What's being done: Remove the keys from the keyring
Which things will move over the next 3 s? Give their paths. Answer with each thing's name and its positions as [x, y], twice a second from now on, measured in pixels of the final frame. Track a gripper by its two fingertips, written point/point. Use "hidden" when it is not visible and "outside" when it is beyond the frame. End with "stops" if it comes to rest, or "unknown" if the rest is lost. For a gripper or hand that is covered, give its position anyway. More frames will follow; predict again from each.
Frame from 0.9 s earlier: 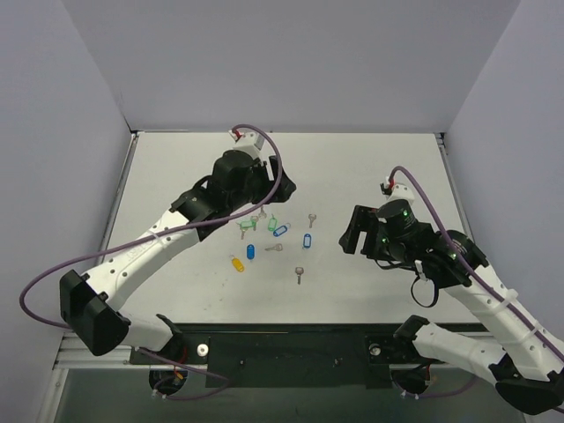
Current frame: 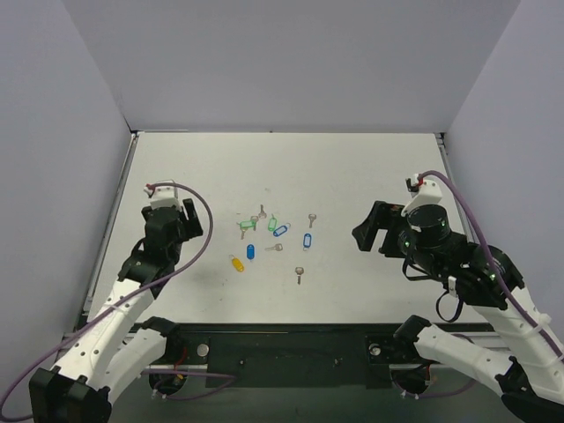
robot's left gripper: [169, 219]/[193, 214] [149, 228]/[171, 219] [164, 222]/[186, 218] [164, 217]/[190, 213] stops
robot's right gripper: [355, 231]/[386, 234] [362, 234]/[394, 237] [383, 228]/[416, 240] [387, 227]/[422, 237] [390, 233]/[423, 240] [398, 218]/[429, 229] [395, 218]/[426, 229]

